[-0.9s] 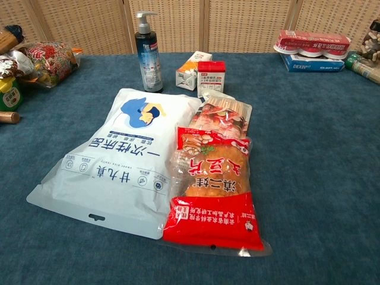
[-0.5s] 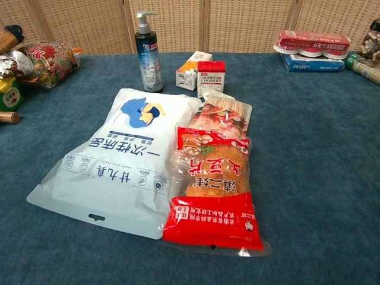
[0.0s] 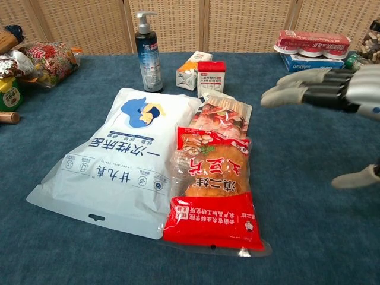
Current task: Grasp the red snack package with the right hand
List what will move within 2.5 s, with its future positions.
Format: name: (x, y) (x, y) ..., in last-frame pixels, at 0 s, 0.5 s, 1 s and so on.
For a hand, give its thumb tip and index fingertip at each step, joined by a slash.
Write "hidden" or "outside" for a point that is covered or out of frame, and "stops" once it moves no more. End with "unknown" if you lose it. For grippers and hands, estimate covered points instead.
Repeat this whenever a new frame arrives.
red snack package: (214, 189) (214, 189) (214, 189) (210, 193) (221, 185) (223, 145)
right robot hand: (334, 183)/(262, 103) (281, 208)/(198, 155) (263, 206)/(181, 173) (251, 215)/(175, 191) (254, 210)/(199, 192) (255, 171)/(208, 156)

